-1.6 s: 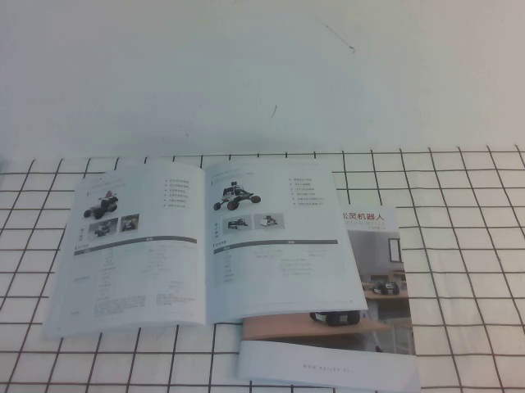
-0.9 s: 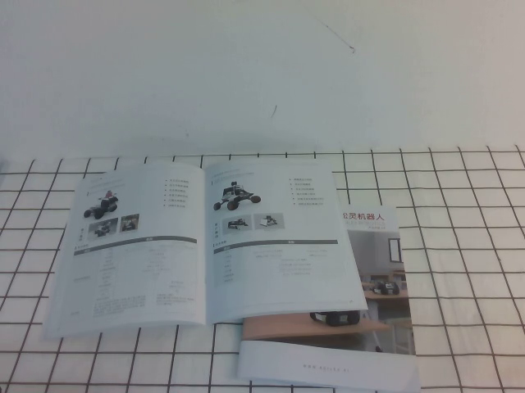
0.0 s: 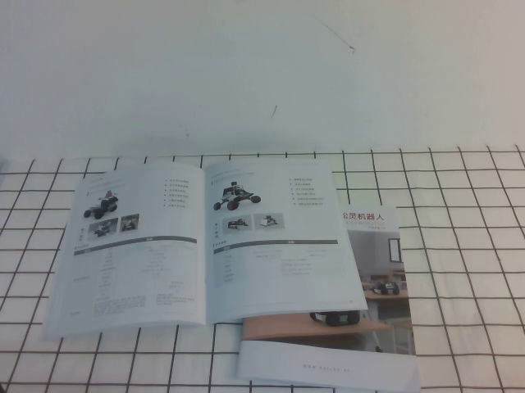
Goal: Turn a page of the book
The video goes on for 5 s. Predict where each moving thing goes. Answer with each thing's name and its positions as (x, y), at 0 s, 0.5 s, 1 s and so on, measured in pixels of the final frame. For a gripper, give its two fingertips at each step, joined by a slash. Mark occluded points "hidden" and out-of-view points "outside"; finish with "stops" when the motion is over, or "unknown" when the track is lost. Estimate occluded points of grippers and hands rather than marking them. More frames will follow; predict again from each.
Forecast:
robot's left gripper: outside outside outside outside outside (34, 330)/(34, 330) (100, 279)/(100, 279) (137, 264)/(137, 264) (157, 270)/(157, 270) (166, 283)/(166, 283) (164, 297)/(164, 297)
robot's right gripper: outside outside outside outside outside outside outside (501, 302)/(501, 302) (411, 242)/(428, 239) (368, 215)/(388, 216) (350, 227)/(368, 228)

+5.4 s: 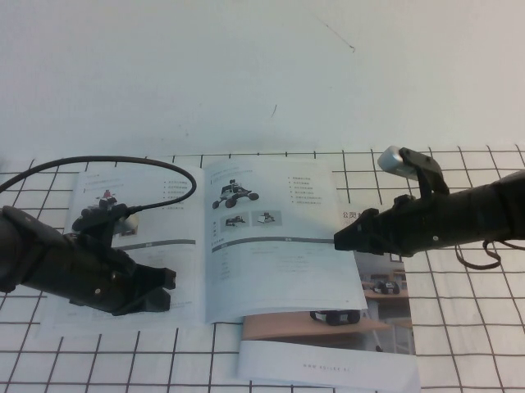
printed book page: (279, 236) (279, 236) (278, 236) (272, 227) (265, 216) (260, 211) (256, 207) (255, 208) (253, 206) (251, 202) (247, 196)
robot's left gripper: (164, 298)/(164, 298) (165, 298)/(165, 298) (165, 298)/(165, 298) (165, 299)/(165, 299) (167, 298)/(167, 298) (192, 223)/(192, 223) (189, 189)/(189, 190) (227, 321)/(227, 322) (257, 319)/(257, 319) (245, 288)/(246, 289) (240, 272)/(240, 273)
robot's right gripper: (339, 242)/(356, 243) (331, 247)/(350, 247) (326, 255)/(345, 254) (321, 242)/(340, 242) (301, 217)/(317, 219) (298, 216)/(312, 218) (293, 218)/(306, 220) (292, 218)/(305, 220) (292, 218)/(304, 220) (284, 214)/(294, 216) (280, 216)/(285, 216)

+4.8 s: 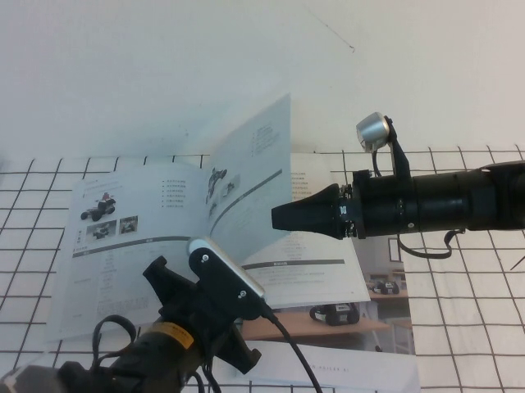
printed book page: (249, 197) (244, 194) (240, 190) (227, 188) (183, 206) (132, 235) (134, 246) stops
robot's left gripper: (240, 276)/(240, 276) (278, 285)/(278, 285) (278, 285)/(278, 285) (271, 260)/(271, 260) (210, 245)/(211, 245) (140, 268)/(140, 268) (146, 240)/(146, 240) (251, 250)/(251, 250) (268, 290)/(268, 290) (271, 287)/(271, 287) (272, 285)/(273, 285)
robot's right gripper: (280, 216)/(286, 216) (280, 215)/(285, 215) (275, 186)/(280, 186) (275, 186)/(279, 185) (280, 217)/(285, 213) (307, 220)/(307, 220) (307, 215)/(307, 215) (389, 67)/(389, 67) outside outside outside

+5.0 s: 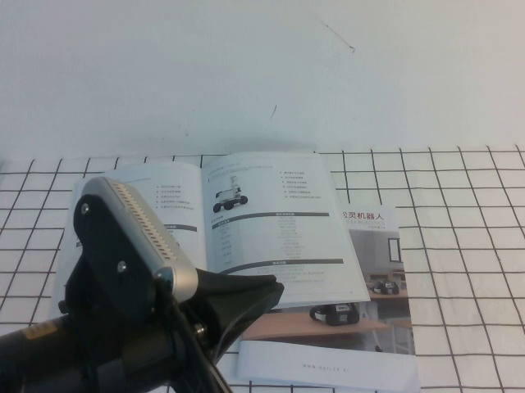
robot's left gripper: (272, 285)/(273, 285) (272, 282)/(272, 282) (272, 281)/(272, 281) (268, 277)/(268, 277) (67, 290)/(67, 290) outside outside stops

